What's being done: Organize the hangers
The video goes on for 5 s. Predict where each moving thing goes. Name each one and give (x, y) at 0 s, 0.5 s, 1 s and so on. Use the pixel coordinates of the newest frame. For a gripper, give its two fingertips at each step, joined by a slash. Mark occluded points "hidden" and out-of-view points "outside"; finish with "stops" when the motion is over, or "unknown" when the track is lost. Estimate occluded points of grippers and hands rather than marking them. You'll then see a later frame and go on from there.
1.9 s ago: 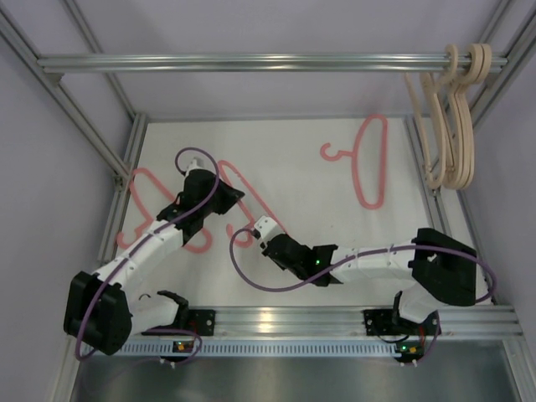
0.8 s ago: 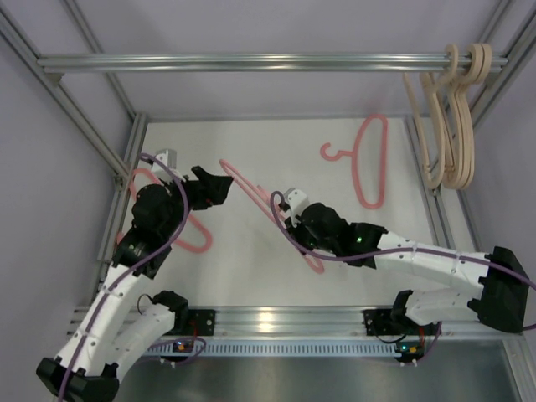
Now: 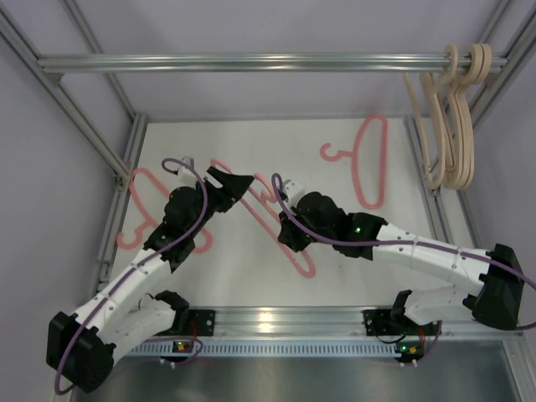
pink plastic hanger: (266, 214) (264, 213) (258, 211) (255, 212) (264, 208) (310, 175) (362, 129) (373, 123) (375, 118) (389, 110) (425, 105)
beige plastic hanger: (430, 122) (430, 122) (430, 122) (430, 122) (430, 122) (430, 122) (430, 122) (430, 122) (430, 122) (433, 122) (443, 122)
robot's left gripper: (241, 187)/(252, 177) (246, 181)/(248, 178) (242, 186)/(243, 182) (237, 184)/(237, 180) (234, 189)/(234, 177) (211, 180)/(223, 161) (186, 177)/(216, 168) (190, 191)/(221, 190) (188, 198)/(219, 198) stops
robot's right gripper: (279, 237)/(279, 237) (276, 237)/(276, 237) (278, 240)/(281, 238) (277, 241)/(280, 238) (284, 233)/(284, 233) (321, 206)/(321, 206) (371, 156)/(371, 156) (378, 146)/(378, 146) (380, 143)/(380, 143) (388, 142)/(388, 142) (417, 142)/(417, 142)

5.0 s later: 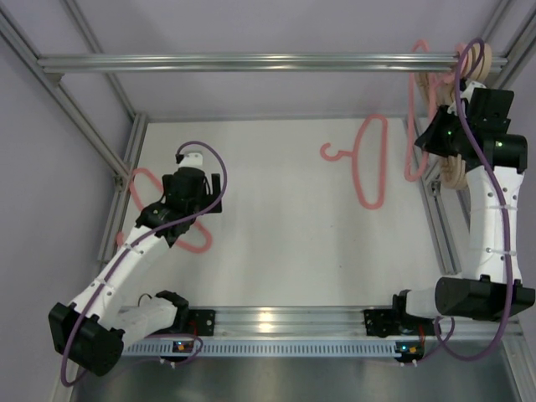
pink plastic hanger: (428, 105) (436, 122) stops
pink plastic hanger: (364, 160) (364, 160) (364, 160) (364, 160) (364, 160) (364, 160) (349, 163) (303, 193) (279, 201) (271, 204) (264, 206)
robot's left gripper: (184, 199)/(215, 198) (182, 199)/(212, 197) (179, 199)/(210, 196) (177, 200)/(208, 197) (177, 201)/(207, 197) (177, 201)/(207, 197) (177, 201)/(208, 197) (187, 203)/(216, 197) (213, 205)/(236, 194) (219, 209)/(235, 199) (231, 195)/(232, 194)
robot's right gripper: (416, 142)/(417, 142) (420, 142)/(449, 148) (367, 158)/(396, 151) (307, 192)/(331, 185) (329, 186)/(351, 187) (342, 181)/(360, 184) (334, 188)/(335, 188) (296, 223)/(297, 223) (277, 230)/(278, 230) (273, 233)/(274, 232) (270, 236)/(271, 235)

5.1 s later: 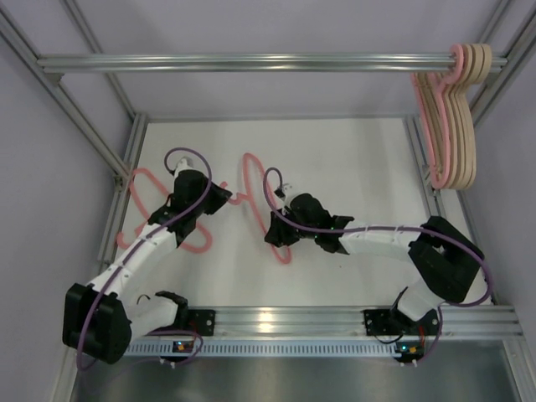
pink plastic hanger: (261, 206) (256, 206) (253, 207) (276, 193) (304, 174) (336, 146) (368, 118) (387, 106) (401, 102) (419, 112) (426, 120)
robot's left gripper: (230, 194)/(230, 193) (225, 194)/(225, 194) (223, 196)/(224, 195) (202, 173)/(224, 157) (172, 168)/(201, 155) (178, 198)/(208, 191) (179, 203)/(208, 198) (179, 203)/(208, 198) (178, 204)/(208, 198) (180, 206)/(209, 200) (181, 227)/(207, 214)
robot's right gripper: (266, 238)/(272, 235) (250, 233)/(265, 223) (266, 233)/(266, 233) (269, 227)/(269, 227) (326, 192)/(326, 192) (384, 144)/(384, 144) (380, 147)/(380, 147) (386, 145)/(386, 145) (388, 142)/(388, 142) (417, 141)/(420, 142) (405, 148)/(438, 154)

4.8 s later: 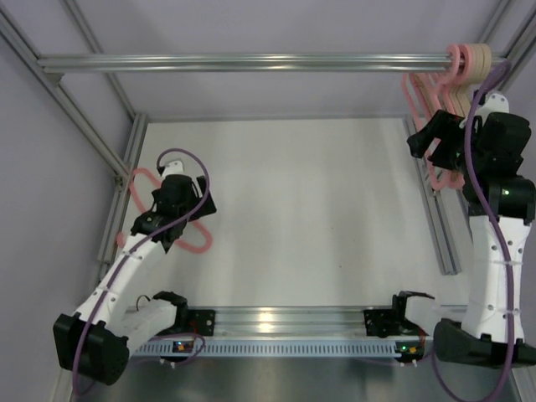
pink plastic hanger: (429, 122) (423, 117) (418, 116) (413, 114) (408, 114) (407, 116) (421, 122) stops
pink plastic hanger: (162, 216) (162, 216) (206, 208) (251, 200) (270, 196) (270, 196) (270, 196) (270, 196) (269, 200) (265, 205) (259, 208)
robot's left gripper: (182, 210)/(210, 202) (183, 237)/(205, 224) (203, 227)/(210, 224) (279, 227)/(288, 224) (277, 222)/(302, 214) (204, 199)/(226, 183) (186, 210)/(210, 198) (188, 214)/(212, 202) (192, 215)/(214, 202) (205, 220)/(222, 204) (212, 223)/(223, 211)
robot's right gripper: (410, 138)/(436, 145) (385, 162)/(413, 163) (366, 171)/(392, 167) (359, 176)/(385, 170) (339, 188)/(365, 180) (286, 226)/(309, 213) (268, 235)/(285, 225) (268, 227)/(274, 223) (275, 230)/(277, 230) (269, 233)/(270, 232) (262, 232)/(264, 231)

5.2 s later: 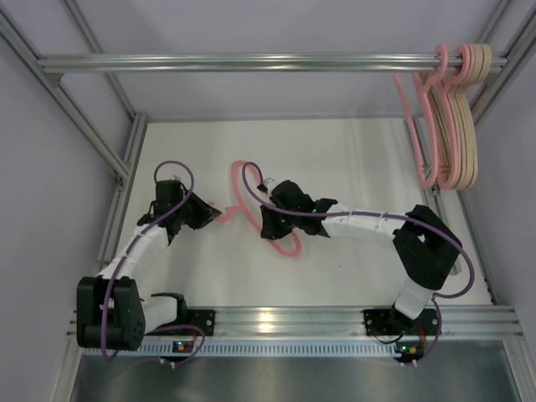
pink plastic hanger: (423, 122) (424, 122) (423, 122) (425, 122) (425, 122) (424, 122) (425, 122) (421, 122) (433, 122) stops
pink plastic hanger: (258, 209) (253, 212) (248, 214) (245, 210) (290, 173) (353, 119) (376, 115) (382, 108) (408, 105) (426, 111) (431, 122)
robot's left gripper: (219, 214)/(220, 213) (220, 208)/(221, 207) (217, 210)/(217, 209) (209, 208)/(222, 192) (170, 170)/(193, 154) (166, 202)/(194, 191) (166, 205)/(194, 195) (166, 205)/(194, 195) (166, 205)/(194, 195) (166, 205)/(194, 195) (148, 195)/(178, 184)
robot's right gripper: (263, 234)/(264, 233) (255, 238)/(266, 231) (250, 242)/(258, 234) (261, 231)/(261, 231) (290, 206)/(290, 206) (361, 151)/(361, 151) (383, 140)/(383, 140) (385, 135)/(385, 135) (409, 132)/(409, 132) (410, 131)/(435, 137) (442, 156)/(486, 164)

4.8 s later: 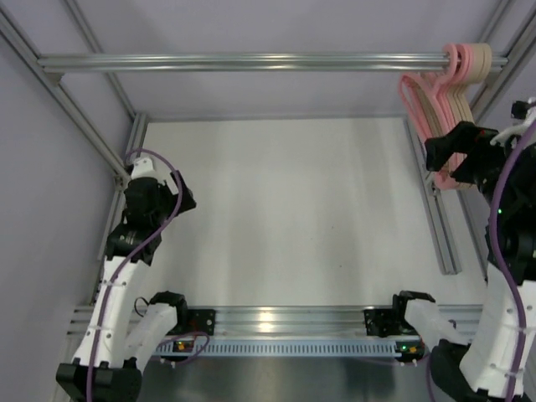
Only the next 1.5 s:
robot's left gripper: (161, 203)/(190, 192) (114, 199)/(149, 189) (105, 213)/(141, 203) (115, 221)/(149, 212)
robot's right gripper: (427, 138)/(467, 145) (437, 182)/(480, 186) (453, 209)/(497, 212) (448, 210)/(492, 212)

